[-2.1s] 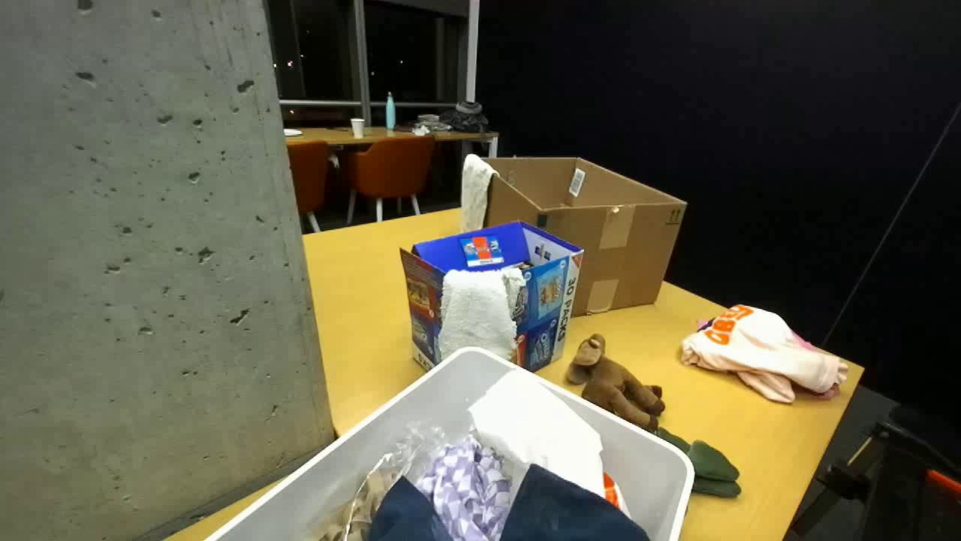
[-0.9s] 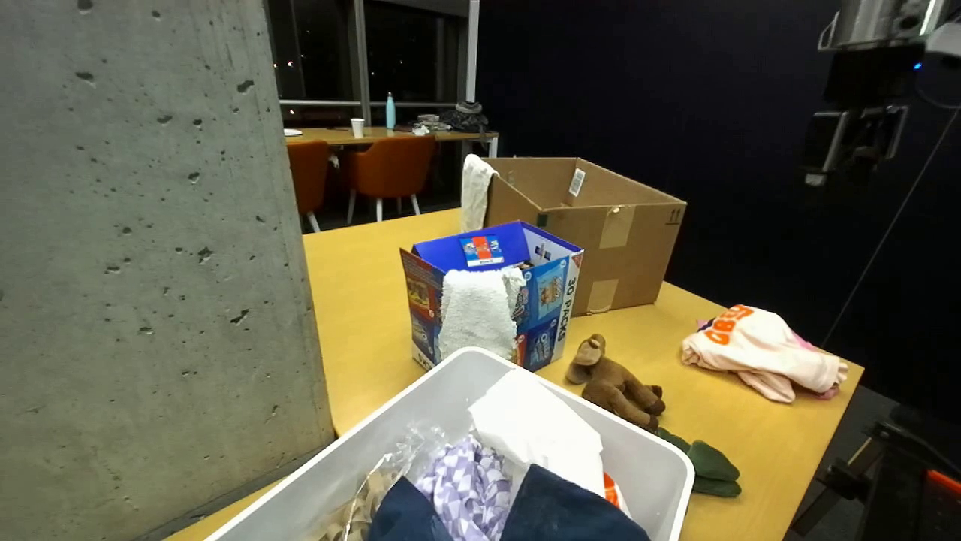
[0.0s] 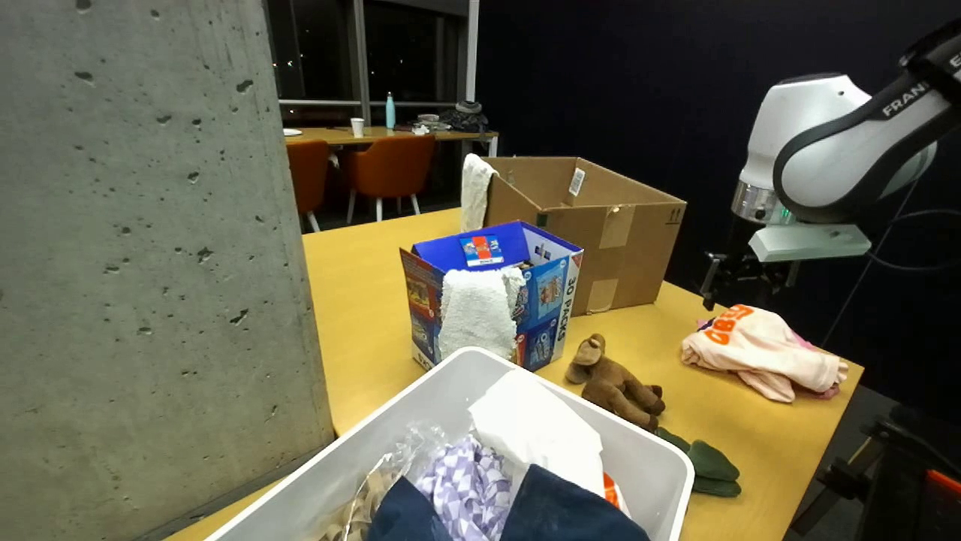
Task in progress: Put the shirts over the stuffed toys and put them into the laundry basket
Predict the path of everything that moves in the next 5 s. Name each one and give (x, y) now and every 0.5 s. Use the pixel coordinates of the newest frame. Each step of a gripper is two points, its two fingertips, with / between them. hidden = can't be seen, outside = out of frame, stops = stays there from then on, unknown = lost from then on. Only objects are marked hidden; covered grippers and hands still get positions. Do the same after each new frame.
pale peach shirt with orange lettering: (761, 352) (761, 352) (761, 355) (764, 359) (764, 358) (740, 347) (715, 336) (689, 297) (663, 306) (636, 340) (617, 365)
gripper: (760, 301)/(710, 307) (771, 327)/(722, 327) (762, 342)/(714, 339) (765, 354)/(722, 351) (749, 352)/(734, 350) (743, 335)/(742, 334) (731, 295)/(729, 295) (708, 231)/(706, 231) (664, 258)/(662, 258) (626, 298)/(625, 299) (608, 342)/(607, 343)

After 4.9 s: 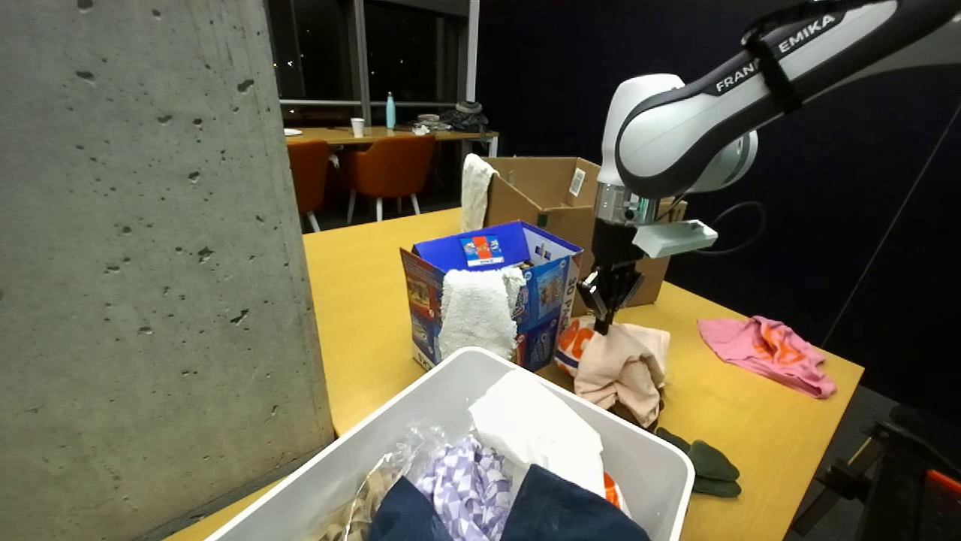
gripper: (604, 330)/(603, 331) (621, 352)/(620, 353) (644, 358)/(642, 359) (680, 343)/(654, 349) (769, 326)/(716, 327) (792, 325)/(740, 318) (810, 359)/(756, 351) (833, 367)/(775, 358) (816, 359)/(761, 351) (788, 365)/(742, 358) (759, 360)/(742, 357)

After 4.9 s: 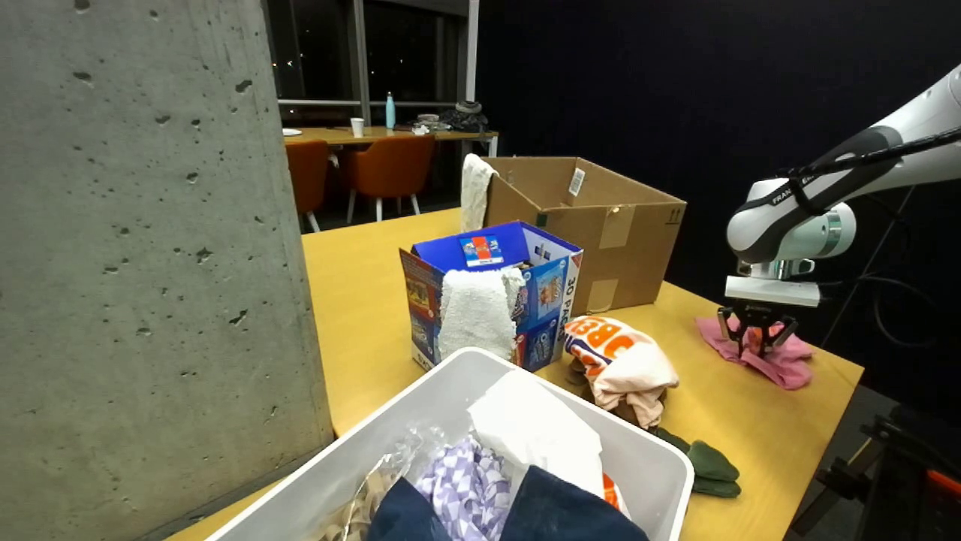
pink shirt with orange print: (758, 350) (742, 355) (724, 361) (714, 378) (719, 394) (694, 449) (694, 460) stops
gripper: (763, 360)/(743, 356) (733, 357)/(729, 357) (723, 347)/(719, 347) (725, 343)/(720, 343) (724, 351)/(718, 352) (715, 367)/(697, 372) (729, 352)/(673, 365) (733, 311)/(670, 320) (700, 313)/(648, 326) (700, 319)/(648, 332) (713, 326)/(658, 342)

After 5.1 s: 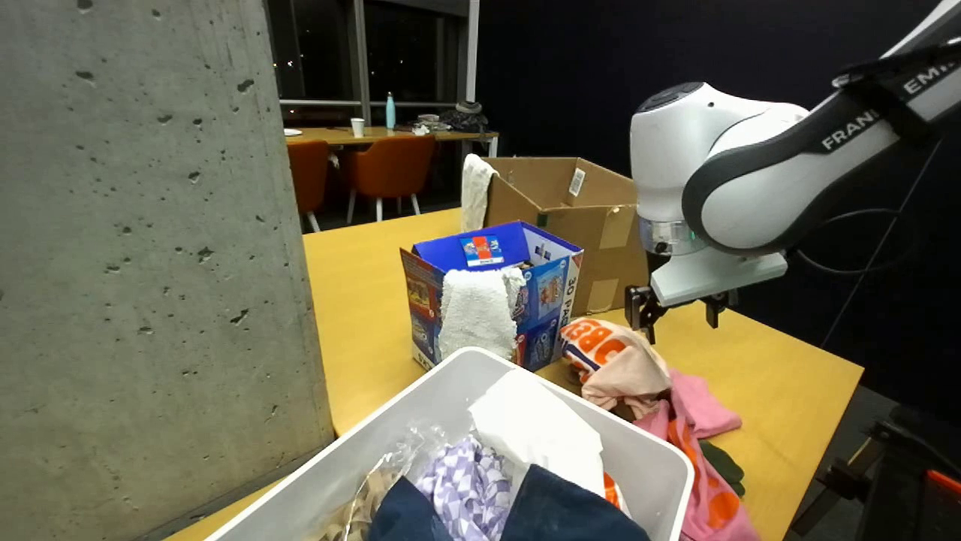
pale peach shirt with orange lettering: (617, 367) (617, 367) (617, 367) (617, 367) (609, 366) (605, 370) (605, 372) (627, 380) (662, 364) (700, 336) (737, 308)
brown stuffed animal: (616, 385) (616, 385) (616, 385) (615, 385) (609, 385) (605, 386) (605, 389) (624, 395) (654, 382) (687, 359) (719, 335)
stuffed toy with dark green leaves: (695, 463) (695, 463) (695, 463) (695, 463) (695, 463) (695, 463) (695, 463) (704, 473) (709, 479) stops
gripper: (710, 323)/(654, 338) (681, 306)/(628, 323) (650, 313)/(605, 335) (644, 331)/(602, 354) (621, 321)/(586, 344) (599, 345)/(568, 371) (591, 358)/(574, 372) (607, 364)/(598, 371) (660, 322)/(649, 329) (675, 298)/(661, 308) (714, 260)/(698, 273)

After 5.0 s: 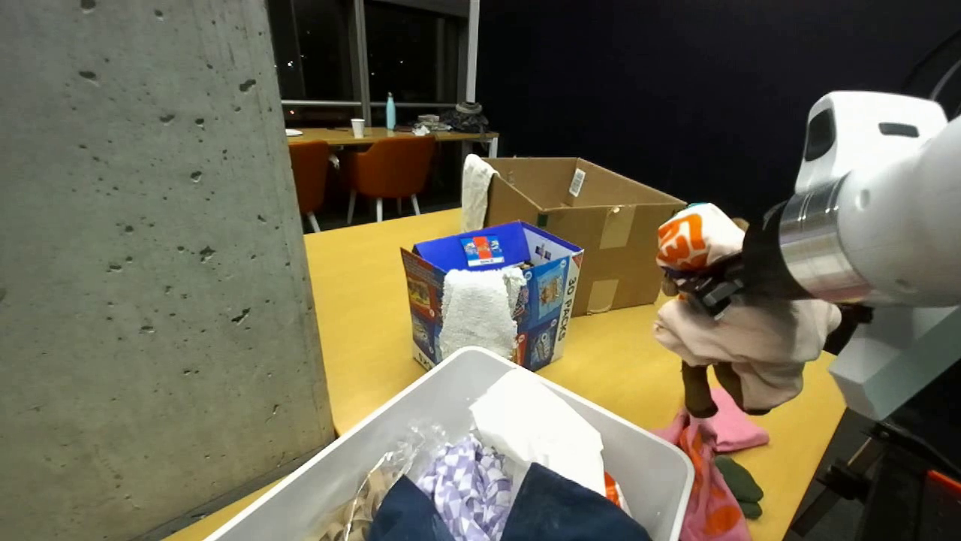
pale peach shirt with orange lettering: (737, 308) (729, 266) (697, 281) (650, 315) (609, 327) (568, 339) (537, 363) (530, 373) stops
brown stuffed animal: (719, 335) (713, 296) (684, 315) (636, 349) (589, 366) (542, 383) (515, 405) (512, 413) stops
gripper: (714, 260)/(698, 273) (702, 212)/(689, 226) (656, 237)/(648, 256) (597, 269)/(593, 291) (556, 276)/(555, 298) (524, 292)/(526, 325) (537, 253)/(542, 333) (615, 234)/(615, 318) (727, 257)/(721, 332) (751, 279)/(744, 342) (788, 336)/(789, 401)

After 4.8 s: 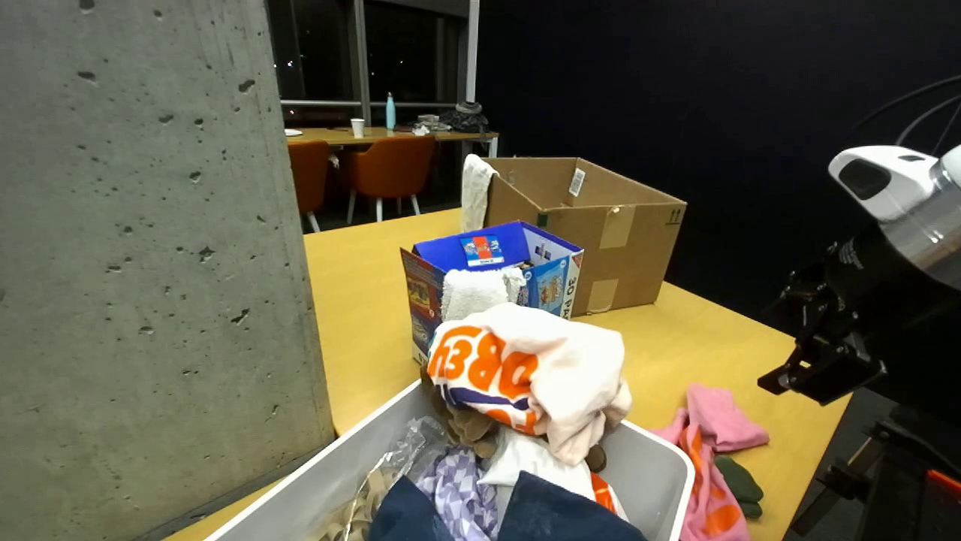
pink shirt with orange print: (707, 463) (707, 463) (707, 463) (707, 463) (707, 463) (707, 463) (707, 463) (707, 463) (705, 469) (700, 476) (697, 479)
gripper: (769, 318)/(767, 382) (806, 333)/(812, 398) (793, 323)/(806, 392) (790, 323)/(806, 396) (788, 347)/(826, 425) (761, 348)/(814, 419) (741, 387)/(804, 457) (694, 403)/(755, 464) (638, 430)/(694, 486) (630, 452)/(686, 506) (641, 475)/(670, 503)

